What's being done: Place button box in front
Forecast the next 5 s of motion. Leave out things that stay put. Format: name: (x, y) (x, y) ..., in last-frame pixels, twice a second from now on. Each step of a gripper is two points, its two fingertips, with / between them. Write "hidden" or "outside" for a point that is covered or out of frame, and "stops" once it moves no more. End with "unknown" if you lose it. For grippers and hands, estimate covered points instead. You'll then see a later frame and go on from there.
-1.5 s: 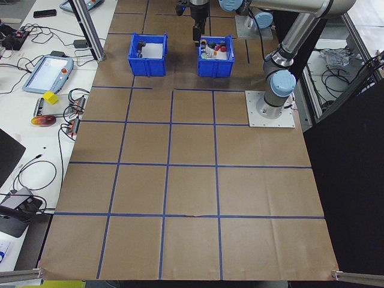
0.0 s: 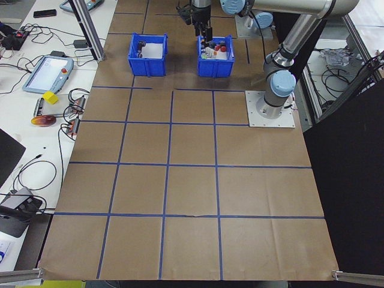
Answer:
blue bin with colored buttons: (215, 56) (215, 56) (215, 56) (215, 56) (215, 56) (215, 56) (215, 56) (214, 54) (214, 53) (194, 48) (172, 44)
blue bin with white liner: (148, 55) (148, 55) (148, 55) (148, 55) (148, 55) (148, 55) (147, 50) (143, 34) (140, 17) (150, 8) (162, 2)
left gripper: outside outside (155, 7)/(169, 13) (156, 21)/(170, 24) (157, 38)/(172, 38) (159, 49)/(171, 48) (162, 45)/(166, 44) (159, 27)/(163, 26) (155, 9)/(160, 9) outside outside
right gripper: (206, 46)/(208, 43) (210, 44)/(219, 43) (214, 42)/(231, 43) (218, 44)/(236, 45) (222, 46)/(240, 47) (226, 49)/(241, 49) (228, 50)/(239, 50) (228, 49)/(236, 49) (229, 48)/(233, 49) (210, 41)/(214, 42) (188, 35)/(193, 36)

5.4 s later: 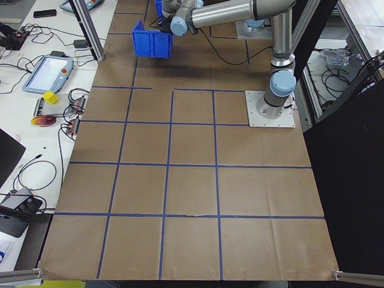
blue bin with colored buttons: (152, 41) (147, 44) (147, 47) (147, 51) (146, 54) stops
blue bin with white liner: (172, 2) (178, 6) (179, 7) (179, 8) (180, 9) (183, 13) (190, 23) (196, 33) (199, 41) (202, 48) (202, 49)
left gripper: outside outside outside outside outside (197, 8)/(201, 8) (204, 16)/(207, 16) (211, 25)/(214, 25) (213, 33)/(218, 33) (216, 41)/(221, 41) (211, 35)/(220, 36)
right gripper: (169, 34)/(173, 34) (164, 37)/(168, 37) (162, 39)/(168, 39) (160, 40)/(169, 40) (158, 42)/(169, 42) (164, 33)/(178, 40) (184, 35)/(192, 37) (203, 38)/(205, 35) (207, 42)/(209, 39) (210, 45)/(212, 42) (206, 47)/(209, 44)

